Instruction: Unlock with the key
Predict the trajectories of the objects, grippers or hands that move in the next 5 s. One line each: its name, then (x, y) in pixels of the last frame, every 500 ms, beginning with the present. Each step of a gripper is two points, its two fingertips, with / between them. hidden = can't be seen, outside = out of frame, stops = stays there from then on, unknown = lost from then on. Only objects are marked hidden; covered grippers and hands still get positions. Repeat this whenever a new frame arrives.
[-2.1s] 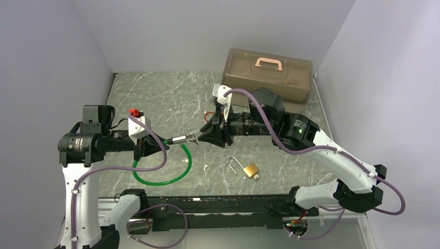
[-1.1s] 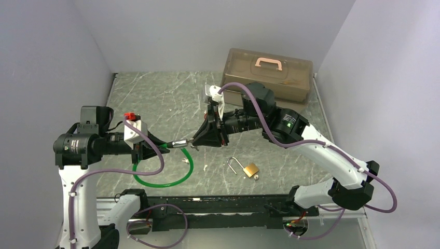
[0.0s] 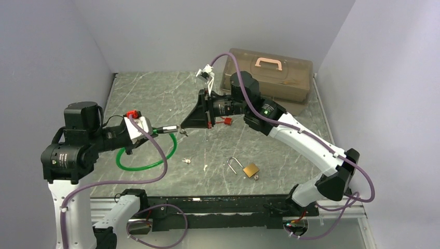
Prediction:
green cable lock: (146, 149) (142, 141) (138, 134) (146, 130) (159, 131) (165, 129) (165, 124) (164, 119) (162, 116) (160, 126) (161, 133)
larger silver keys on a ring: (183, 131) (180, 129) (177, 128) (182, 120) (186, 109) (184, 98) (179, 86) (174, 75) (160, 72) (160, 94) (162, 106)
robot's left gripper: (158, 131)/(159, 133) (153, 126)/(153, 127) (149, 121)/(149, 123) (153, 116)/(153, 118) (163, 113)/(164, 114) (165, 111)/(166, 113) (163, 106)/(164, 108) (154, 90)/(155, 91) (143, 85)/(144, 86) (146, 105)/(147, 106) (149, 114)/(150, 115)
robot's right gripper: (180, 126)/(180, 126) (176, 124)/(176, 124) (173, 123)/(173, 123) (190, 97)/(191, 98) (204, 122)/(205, 103) (185, 135)/(184, 122) (185, 127)/(185, 125) (186, 122)/(186, 120) (186, 119)/(187, 117) (179, 129)/(180, 128) (179, 129)/(180, 129)

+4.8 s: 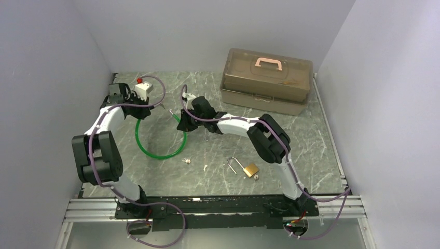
larger silver keys on a ring: (162, 105) (162, 110) (157, 112) stops
robot's left gripper: (149, 113)/(150, 113) (148, 116)/(153, 119) (135, 106)/(151, 116) (126, 124)/(147, 136) (140, 130)/(156, 139) (142, 137)/(157, 146) (141, 139)/(157, 149) (141, 139)/(157, 149) (143, 139)/(158, 148) (160, 135)/(167, 149) (171, 141)/(175, 162)
robot's right gripper: (178, 129)/(179, 128) (180, 131)/(181, 131) (175, 131)/(189, 126) (187, 127)/(203, 122) (192, 156)/(207, 145) (191, 165)/(204, 155) (185, 163)/(192, 157) (189, 160)/(189, 160) (188, 155)/(188, 155) (189, 146)/(190, 146) (187, 147)/(187, 147)

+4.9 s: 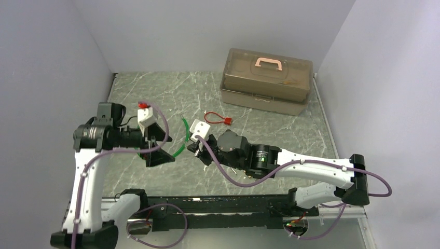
robot's left gripper: (172, 140)/(175, 159) (165, 136)/(169, 164) (169, 145)/(170, 159) (172, 152)/(172, 159) (173, 151)/(173, 162) (174, 147)/(176, 156) (173, 150)/(173, 150) (173, 153)/(173, 153) (174, 156)/(174, 156) (174, 155)/(174, 155) (172, 148)/(173, 157)
robot's right gripper: (188, 147)/(188, 147) (186, 145)/(187, 144) (179, 153)/(179, 153) (176, 152)/(176, 152) (175, 151)/(175, 151) (174, 148)/(174, 148) (175, 146)/(175, 145) (181, 155)/(184, 138) (176, 159)/(176, 141) (170, 154)/(170, 151) (170, 153)/(170, 152)

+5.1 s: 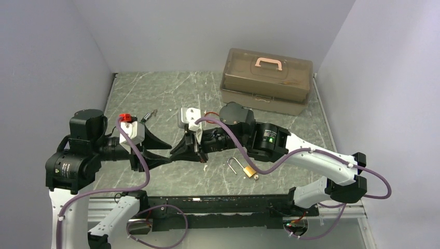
robot's left gripper: (172, 147)/(172, 159) (170, 157)/(170, 164) (174, 152)/(174, 166) (173, 160)/(173, 161) (171, 160)/(171, 160) (170, 159)/(170, 159) (169, 158)/(169, 158) (169, 160)/(169, 167) (168, 155)/(168, 161) (175, 153)/(175, 165) (173, 159)/(172, 165)

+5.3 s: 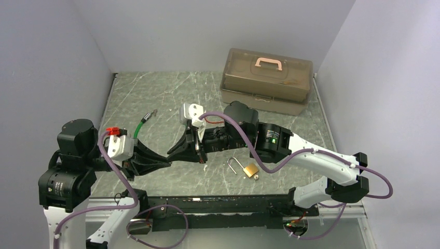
small silver keys: (169, 160) (170, 161) (171, 162) (171, 162) (172, 163) (172, 163) (169, 162) (171, 163) hidden (201, 148) hidden
robot's left gripper: (171, 161)/(171, 163) (170, 161)/(170, 161) (168, 161)/(168, 161) (168, 162)/(168, 162) (168, 163)/(168, 163) (168, 163)/(168, 163) (168, 163)/(168, 163) (167, 162)/(167, 162) (167, 154)/(168, 166) (168, 130)/(174, 153) (194, 117)/(198, 129)
robot's right gripper: (167, 155)/(167, 154) (171, 157)/(171, 156) (174, 161)/(174, 144) (167, 152)/(167, 144) (171, 161)/(170, 152) (172, 157)/(172, 147) (170, 161)/(169, 155) (169, 162)/(169, 162) (172, 159)/(172, 158) (192, 151)/(192, 151) (216, 142)/(216, 142)

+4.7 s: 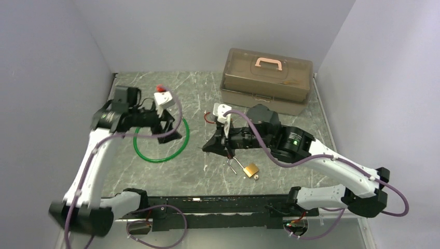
small silver keys: (201, 148) hidden hidden hidden hidden (222, 126) (223, 125) (226, 123) (232, 124) stops
small red cable padlock: (218, 118) (218, 118) (218, 118) (217, 119) (204, 135) (197, 162) (196, 162) (196, 162) (196, 162) (194, 160) (191, 153)
robot's left gripper: (175, 120)/(182, 136) (203, 111)/(206, 123) (211, 117)/(210, 126) (210, 125)/(209, 128) (202, 141)/(202, 141) (191, 162)/(186, 175) (205, 151)/(204, 165) (210, 155)/(209, 166) (209, 160)/(207, 172) (206, 163)/(205, 168) (194, 137)/(194, 144)
robot's right gripper: (202, 148)/(202, 148) (219, 136)/(219, 136) (222, 127)/(222, 127) (221, 123)/(221, 123) (221, 121)/(221, 121) (222, 121)/(222, 121) (222, 121)/(223, 120) (228, 118)/(228, 118) (232, 118)/(232, 118) stops

